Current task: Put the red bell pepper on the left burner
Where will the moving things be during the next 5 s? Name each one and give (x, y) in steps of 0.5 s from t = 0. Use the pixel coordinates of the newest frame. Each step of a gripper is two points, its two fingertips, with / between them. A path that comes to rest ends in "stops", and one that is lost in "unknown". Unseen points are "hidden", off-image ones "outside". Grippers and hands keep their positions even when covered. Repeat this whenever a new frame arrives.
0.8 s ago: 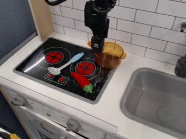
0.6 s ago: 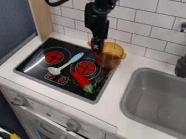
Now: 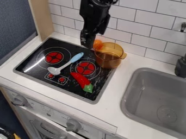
red chili pepper: (82, 82) (82, 82) (82, 82) (81, 82) (79, 82) (77, 78) (73, 55) (67, 40) (56, 45) (51, 52) (52, 55)
black robot gripper: (87, 49)/(100, 38) (81, 71)/(95, 61) (81, 80)/(92, 70) (81, 89)/(90, 79) (79, 92)/(86, 83) (78, 89)/(83, 81) (76, 65)/(81, 57) (73, 48)/(77, 40) (63, 50)/(65, 44) (59, 56)/(58, 49) (58, 60)/(57, 52)

